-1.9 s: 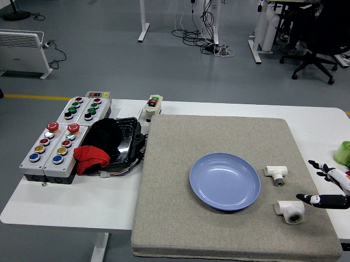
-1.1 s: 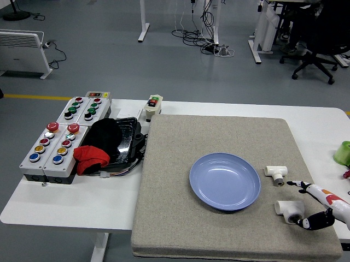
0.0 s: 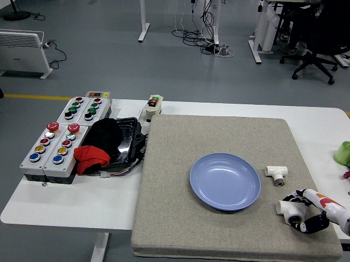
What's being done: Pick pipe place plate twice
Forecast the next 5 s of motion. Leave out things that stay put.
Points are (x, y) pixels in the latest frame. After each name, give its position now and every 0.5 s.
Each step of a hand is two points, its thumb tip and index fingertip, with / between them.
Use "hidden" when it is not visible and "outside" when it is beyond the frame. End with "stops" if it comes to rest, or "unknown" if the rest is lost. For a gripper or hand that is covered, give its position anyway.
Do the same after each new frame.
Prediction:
large white pipe tee fitting: (291, 211) (295, 205) (289, 191) (269, 172) (244, 174) (242, 172) (243, 180) (232, 186) stops
black and white robot hand: (291, 224)/(283, 200) (293, 216)/(287, 194) (288, 201)/(280, 179) (274, 177)/(258, 157) (250, 178)/(234, 161) (247, 176)/(230, 151) (245, 178)/(229, 152) (248, 169)/(233, 143) (264, 174)/(253, 150) (271, 181)/(260, 156) (275, 185)/(265, 162)

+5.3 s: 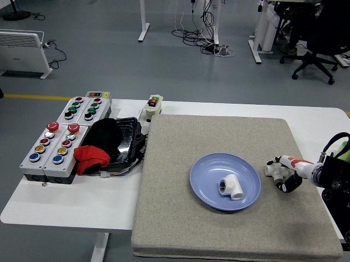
small white pipe tee with metal thread: (277, 174) (277, 172) (265, 160) (233, 150) (219, 158) (218, 166) stops
black and white robot hand: (277, 185)/(267, 164) (276, 183)/(268, 163) (264, 172)/(255, 150) (234, 162)/(223, 140) (220, 170)/(209, 145) (219, 174)/(207, 146) (218, 169)/(207, 140) (228, 153)/(222, 126) (251, 130)/(257, 109) (310, 138)/(304, 114) (321, 141)/(312, 121)

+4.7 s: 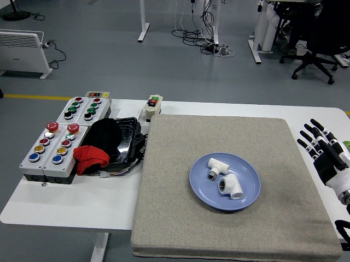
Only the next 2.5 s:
black and white robot hand: (319, 141)/(311, 120) (323, 141)/(313, 122) (326, 141)/(312, 124) (335, 138)/(324, 128) (340, 137)/(328, 129) (340, 139)/(328, 131)

